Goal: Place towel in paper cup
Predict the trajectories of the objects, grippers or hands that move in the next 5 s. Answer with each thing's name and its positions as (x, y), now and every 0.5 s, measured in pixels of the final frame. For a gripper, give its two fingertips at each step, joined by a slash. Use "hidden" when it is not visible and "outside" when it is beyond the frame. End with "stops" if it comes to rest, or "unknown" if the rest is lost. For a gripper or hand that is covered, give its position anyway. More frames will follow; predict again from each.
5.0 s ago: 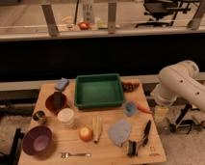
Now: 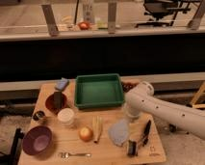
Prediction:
light blue towel: (120, 132) (120, 132) (120, 132) (120, 132) (118, 131) (115, 129) (111, 127) (108, 124) (105, 122) (101, 120) (98, 117)
robot's right gripper: (131, 131)/(123, 110) (130, 132)/(121, 112) (129, 132)/(120, 113) (128, 133)/(119, 114) (128, 135)/(117, 116) (124, 135)/(116, 121) (121, 128)/(119, 126) (119, 126)/(118, 125) (118, 123)/(117, 122) (110, 116)/(109, 115) (102, 112)/(101, 111)

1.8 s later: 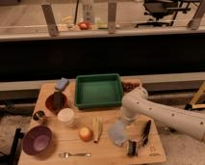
light blue towel: (119, 132) (116, 130) (113, 128) (109, 125) (106, 123) (103, 121) (99, 118) (96, 117) (92, 117) (88, 116) (85, 116)
robot's right gripper: (128, 134)/(118, 115) (126, 136)/(116, 118) (122, 132)/(118, 124) (120, 127)/(119, 125) (118, 124)/(117, 123) (112, 118)/(112, 117) (106, 114)/(105, 113) (98, 110)/(97, 109) (91, 108)/(90, 107) (82, 106)/(81, 105) (74, 106)/(73, 105)

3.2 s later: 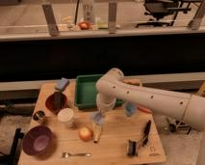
light blue towel: (98, 117) (94, 117) (91, 116) (87, 116) (83, 115) (80, 115) (76, 114) (72, 114) (69, 113) (65, 113) (62, 115)
robot's right gripper: (102, 112)/(101, 111) (93, 109)/(92, 108) (86, 107)/(85, 106) (80, 106)/(79, 105) (74, 105)/(73, 105) (70, 104)/(69, 104) (69, 105)/(68, 104) (68, 104)/(66, 104) (68, 104)/(65, 103) (67, 104)/(65, 103) (64, 109)/(63, 109)

